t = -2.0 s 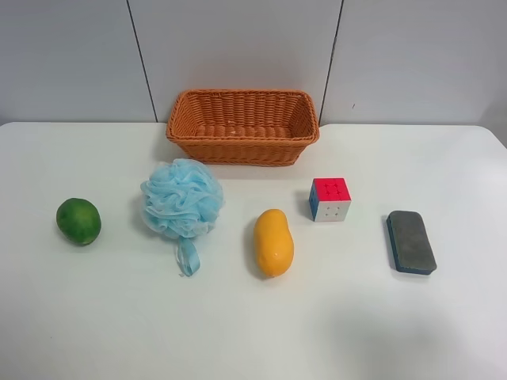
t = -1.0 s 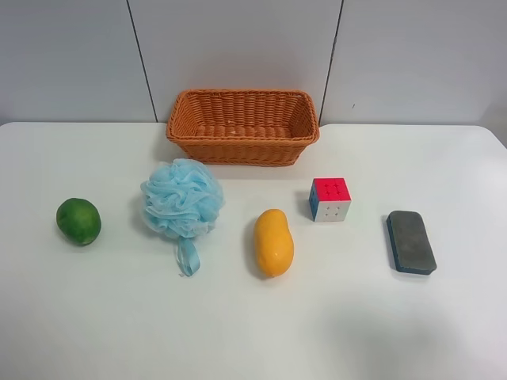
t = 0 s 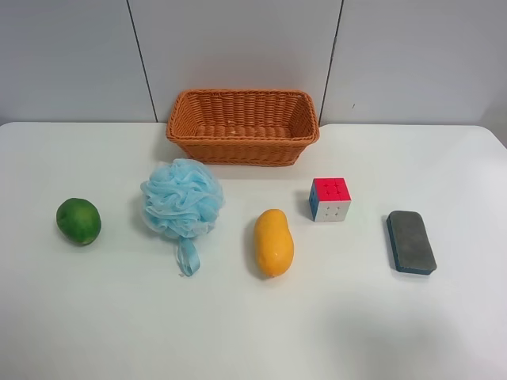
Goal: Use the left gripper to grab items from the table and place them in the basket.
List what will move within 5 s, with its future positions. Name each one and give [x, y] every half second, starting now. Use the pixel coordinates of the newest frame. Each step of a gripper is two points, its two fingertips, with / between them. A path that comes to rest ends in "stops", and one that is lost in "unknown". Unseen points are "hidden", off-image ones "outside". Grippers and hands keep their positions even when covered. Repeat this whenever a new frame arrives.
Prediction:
light blue bath pouf: [182, 202] [182, 202] [182, 202] [182, 202] [182, 202] [182, 202] [182, 202] [184, 201] [181, 196] [181, 194] [181, 185]
black robot gripper: outside outside [53, 154]/[28, 151] [104, 148]/[81, 144] [144, 163]/[120, 159] [183, 186]/[158, 183] [193, 205]/[167, 201] [195, 220]/[174, 216] [191, 210]/[177, 216] [191, 209]/[175, 213] [188, 201]/[173, 206]

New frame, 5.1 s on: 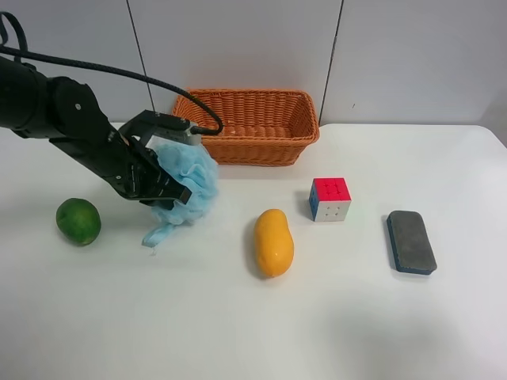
light blue bath pouf: [181, 184] [192, 114] [212, 56] [231, 66] [237, 93] [239, 108] [240, 113] stops
black robot gripper: [188, 199]/[173, 205] [192, 129]/[180, 142] [215, 67]/[202, 87] [239, 75]/[224, 91] [248, 106]/[231, 117] [250, 123]/[235, 132] [251, 123]/[241, 131] [252, 129]/[219, 122] [242, 95]/[197, 84] [221, 78]/[166, 62] [175, 109]/[117, 90]

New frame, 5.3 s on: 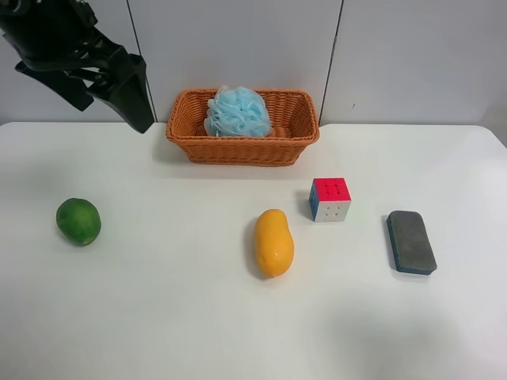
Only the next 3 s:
black robot gripper: [147, 129]/[86, 107] [96, 166]/[22, 143] [13, 239]/[0, 230] outside outside outside outside

